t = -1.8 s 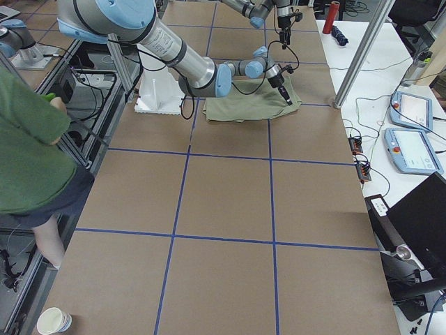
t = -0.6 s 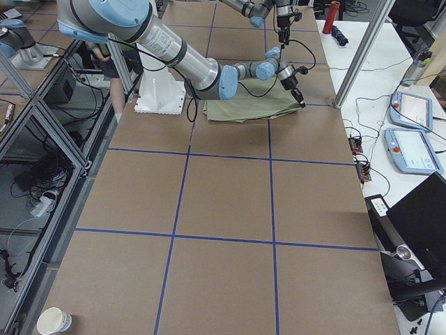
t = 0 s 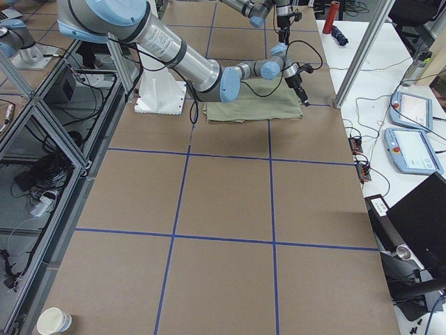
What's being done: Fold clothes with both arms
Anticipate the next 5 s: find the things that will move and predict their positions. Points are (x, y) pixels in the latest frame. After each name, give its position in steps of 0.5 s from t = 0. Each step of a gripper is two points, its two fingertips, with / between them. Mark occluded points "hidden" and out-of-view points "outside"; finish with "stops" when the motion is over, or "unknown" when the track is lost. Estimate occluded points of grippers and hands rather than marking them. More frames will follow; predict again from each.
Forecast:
robot's left gripper: (286, 47)/(282, 51) (283, 46)/(280, 49) (263, 54)/(262, 56) (239, 60)/(240, 61) (219, 73)/(222, 74) (209, 79)/(213, 81) (207, 81)/(211, 83) (205, 83)/(209, 85) (206, 85)/(209, 86) stops
robot's right gripper: (304, 104)/(308, 107) (297, 97)/(302, 106) (273, 92)/(273, 106) (247, 92)/(242, 106) (240, 94)/(234, 109) (238, 94)/(232, 110) (238, 94)/(232, 110) (237, 95)/(231, 110) (237, 95)/(231, 110) (237, 95)/(231, 110) (232, 101)/(223, 114)

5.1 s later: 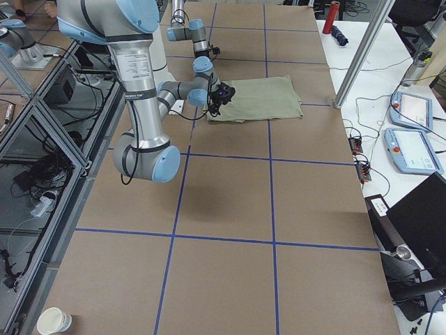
olive green shirt: (252, 100) (252, 100) (252, 100) (252, 100) (252, 100) (253, 100) (252, 99) (249, 98) (245, 98) stops
robot's left gripper: (209, 86)/(209, 86) (209, 86)/(209, 86) (208, 85)/(208, 85) (208, 85)/(208, 85) (208, 85)/(209, 85) (208, 85)/(209, 85) (208, 84)/(208, 84) (199, 65)/(199, 65) (209, 57)/(209, 57) (243, 68)/(243, 68) (255, 74)/(255, 74)
robot's right gripper: (230, 102)/(220, 114) (217, 101)/(207, 111) (213, 102)/(203, 112) (214, 105)/(204, 114) (213, 106)/(206, 113) (210, 108)/(208, 110) (210, 105)/(210, 105) (204, 86)/(204, 86) (211, 79)/(210, 79) (242, 89)/(242, 89) (262, 97)/(262, 97)

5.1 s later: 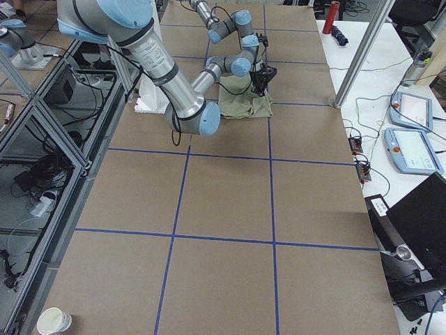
robot's left gripper: (256, 75)/(256, 75) (257, 78)/(258, 79) (264, 65)/(264, 71) (265, 61)/(265, 68) (265, 61)/(264, 68) (265, 62)/(264, 68) (265, 61)/(264, 67) (265, 61)/(264, 67) (269, 54)/(268, 61) (280, 30)/(275, 38) (280, 1)/(274, 9)
robot's right gripper: (263, 98)/(263, 98) (265, 101)/(265, 101) (269, 91)/(264, 100) (261, 96)/(256, 106) (260, 102)/(258, 106) (261, 104)/(261, 104) (267, 106)/(267, 106) (270, 107)/(269, 109) (277, 101)/(276, 110) (292, 112)/(295, 124) (291, 171)/(299, 190)

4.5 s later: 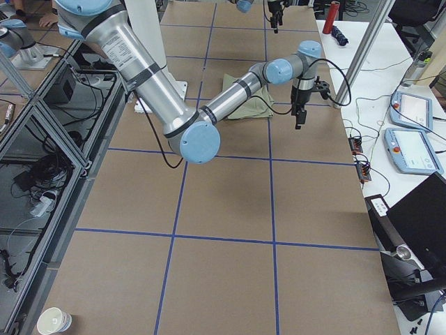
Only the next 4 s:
robot's left gripper: (280, 28)/(276, 35) outside/(274, 7) outside outside/(250, 1) stops
robot's right gripper: (293, 116)/(297, 129) (289, 176)/(297, 196) (246, 229)/(250, 254) (245, 225)/(248, 251) stops

